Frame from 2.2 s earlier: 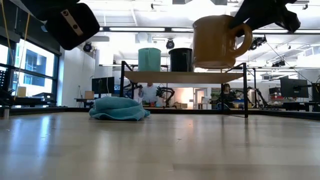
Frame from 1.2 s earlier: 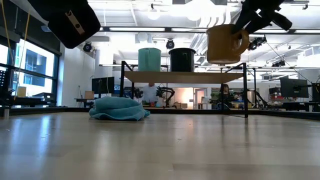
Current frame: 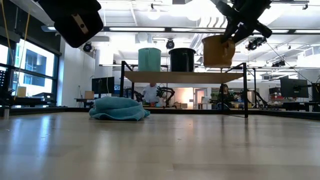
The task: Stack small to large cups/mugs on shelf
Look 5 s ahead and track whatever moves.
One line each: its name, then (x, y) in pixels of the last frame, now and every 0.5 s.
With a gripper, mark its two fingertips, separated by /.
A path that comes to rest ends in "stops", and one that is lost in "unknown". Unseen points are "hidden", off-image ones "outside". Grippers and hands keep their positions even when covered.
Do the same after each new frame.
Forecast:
large mustard-yellow mug: (218, 51) (215, 57) (212, 60) stops
right gripper: (221, 42)/(230, 44) (218, 48)/(226, 50) (214, 52)/(222, 54) (215, 52)/(223, 54) (215, 52)/(225, 54) (215, 52)/(225, 54) (215, 52)/(225, 54) (215, 52)/(225, 54) (216, 51)/(226, 53) (217, 48)/(226, 50) (222, 38)/(230, 42)

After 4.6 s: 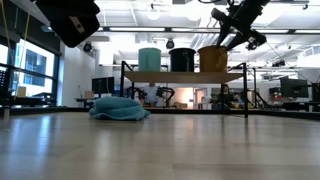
right gripper: (218, 48)/(226, 50) (223, 36)/(231, 40) (228, 24)/(235, 30) (234, 12)/(240, 19) (238, 14)/(243, 21) (243, 16)/(245, 23) outside outside outside outside outside

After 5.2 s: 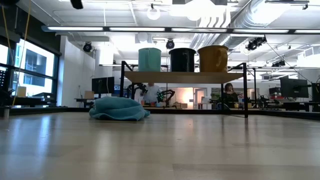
right gripper: outside outside outside outside outside outside outside (270, 0)/(258, 4) (267, 5)/(256, 11) (262, 14)/(254, 22) (254, 35)/(249, 42)

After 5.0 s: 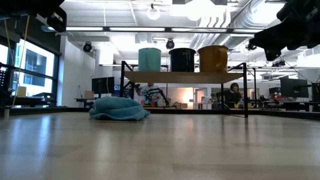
left gripper: outside outside outside outside outside outside outside (68, 10)/(72, 12) (73, 31)/(77, 34) (73, 45)/(76, 48) (77, 50)/(79, 52)
right gripper: (254, 35)/(249, 42) (254, 35)/(249, 42) (252, 36)/(248, 42) (251, 37)/(248, 43) (250, 37)/(247, 43) (249, 37)/(246, 43) (249, 37)/(246, 44) (249, 37)/(246, 44) (249, 37)/(246, 44) (249, 37)/(246, 44) (251, 50)/(249, 55)

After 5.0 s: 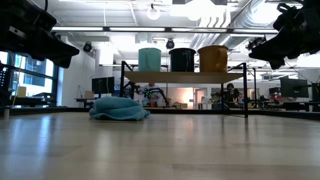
right gripper: (251, 50)/(249, 55) (254, 35)/(250, 39) (261, 35)/(257, 39) (257, 35)/(255, 37) (256, 41)/(255, 43) (256, 47)/(255, 49) stops

